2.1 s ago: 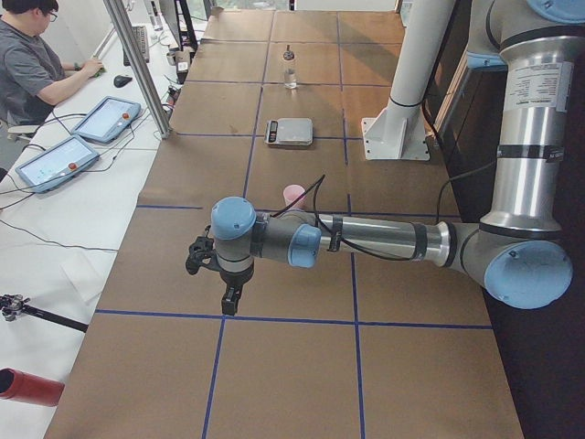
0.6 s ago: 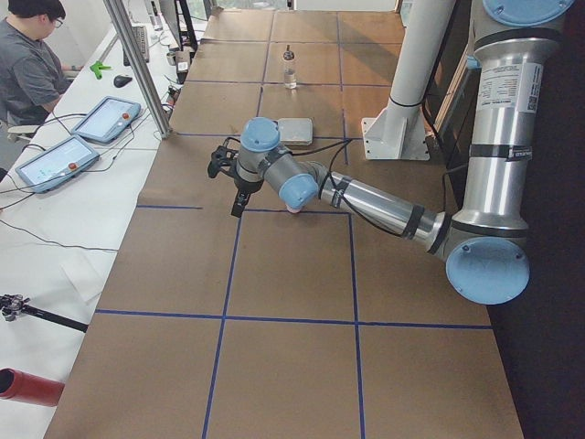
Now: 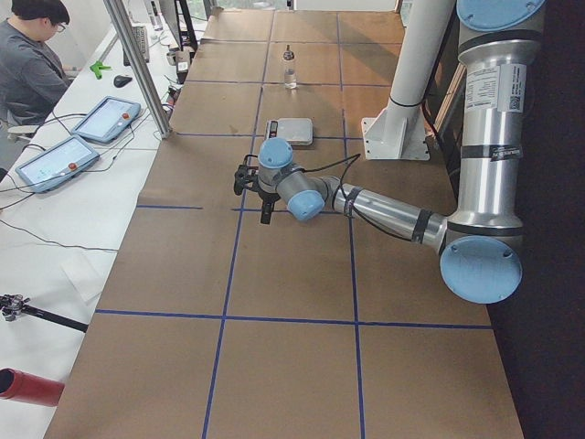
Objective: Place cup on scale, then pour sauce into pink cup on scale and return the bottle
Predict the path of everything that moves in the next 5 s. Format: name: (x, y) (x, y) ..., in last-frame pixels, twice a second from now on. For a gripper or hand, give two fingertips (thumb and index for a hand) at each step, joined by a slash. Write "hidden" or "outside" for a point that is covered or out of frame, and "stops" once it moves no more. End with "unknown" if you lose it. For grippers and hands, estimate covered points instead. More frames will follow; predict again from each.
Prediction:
pink cup: hidden (294, 198) (293, 198) (292, 198) (289, 187) (281, 152) (278, 126) (282, 121) (287, 116) stops
robot's left gripper: (266, 220)/(271, 196) (284, 216)/(285, 193) (290, 212)/(291, 191) (292, 210)/(292, 196) (293, 203)/(293, 202) (289, 171)/(289, 170) (280, 127)/(280, 126) (286, 122)/(286, 121) (292, 122)/(292, 122) (293, 125)/(293, 124) (298, 117)/(292, 103)

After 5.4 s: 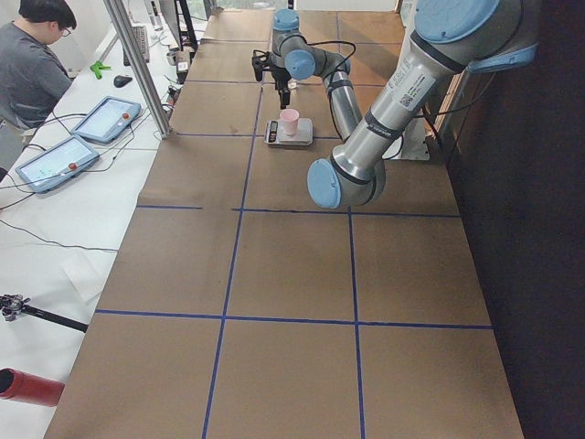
robot's left gripper: (283, 109)/(279, 91) (259, 117)/(259, 98) (242, 140)/(246, 121) (238, 151)/(243, 132) (237, 154)/(242, 135) (237, 154)/(242, 135) (237, 153)/(242, 135) (237, 153)/(242, 134) (238, 153)/(243, 134) (240, 165)/(247, 146) (223, 207)/(241, 189)
robot's right gripper: (292, 14)/(293, 9) (303, 38)/(307, 30) (310, 58)/(313, 49) (300, 68)/(303, 57) (295, 76)/(297, 65) (294, 80)/(296, 69) (291, 79)/(294, 67) (288, 79)/(291, 68) (283, 77)/(283, 68) (282, 73)/(280, 62) (279, 72)/(275, 58)

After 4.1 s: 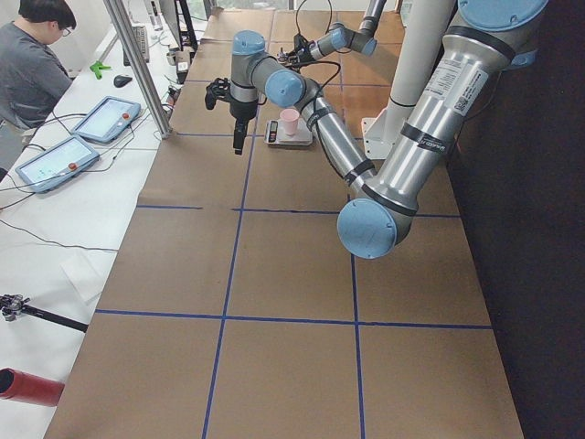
clear glass sauce bottle: (284, 69) (285, 67) (285, 64) (284, 67) (282, 71) (281, 76) (278, 74) (277, 75) (276, 79) (277, 75) (278, 71)
robot's left gripper: (238, 154)/(243, 135) (238, 171)/(246, 152) (218, 224)/(239, 206) (213, 277)/(236, 257) (212, 284)/(235, 264) (213, 288)/(236, 267) (214, 291)/(236, 269) (213, 290)/(236, 269) (212, 288)/(235, 266) (210, 285)/(233, 264) (208, 284)/(231, 263)
robot's right gripper: (282, 77)/(282, 67) (281, 73)/(279, 61) (280, 73)/(275, 59) (285, 82)/(281, 67) (283, 86)/(280, 73) (277, 80)/(275, 69) (274, 76)/(272, 68) (272, 72)/(270, 65) (273, 84)/(270, 73) (274, 92)/(271, 78) (280, 88)/(276, 74)

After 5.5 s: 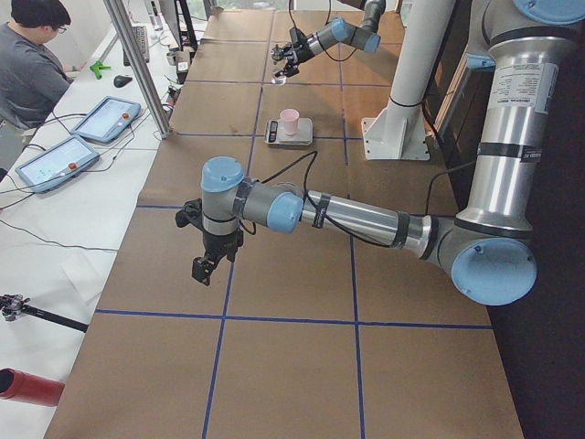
robot's left gripper: (206, 282)/(230, 261) (204, 278)/(228, 257) (202, 273)/(226, 253) stops
robot's right gripper: (277, 77)/(274, 65) (272, 67)/(273, 59) (274, 69)/(275, 63) (277, 68)/(279, 61) (280, 73)/(281, 66) (281, 73)/(282, 65) (281, 74)/(283, 64) (288, 74)/(289, 64) (302, 68)/(302, 58) (305, 47)/(304, 37) (299, 17)/(295, 8)

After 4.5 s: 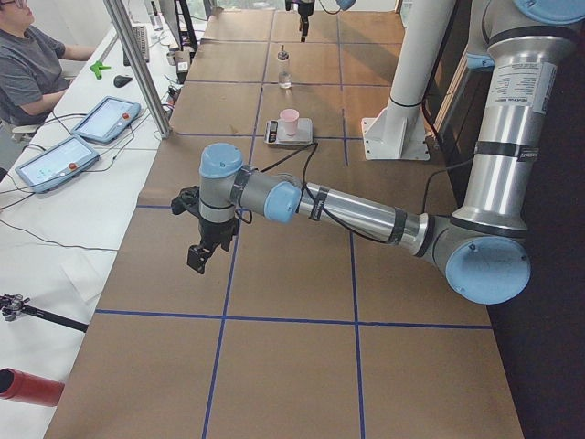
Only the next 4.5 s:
person's right hand: outside outside (25, 16)/(30, 15) (24, 21)/(28, 17) (22, 27)/(26, 21) (24, 30)/(27, 21) (28, 30)/(32, 20) (31, 33)/(35, 25) stops
person's left hand: (91, 53)/(96, 48) (88, 57)/(93, 53) (85, 60)/(90, 57) (80, 65)/(85, 63) (75, 71)/(81, 69) stops
robot's left gripper: (201, 271)/(224, 251) (202, 272)/(225, 251) (215, 273)/(236, 250) (224, 300)/(242, 273) (233, 321)/(248, 291) (238, 325)/(251, 293) (239, 323)/(251, 292) stops
robot's right gripper: (305, 44)/(303, 34) (298, 14)/(294, 6) (295, 2)/outside (296, 5)/outside (290, 8)/(289, 1) (289, 9)/(290, 3) stops

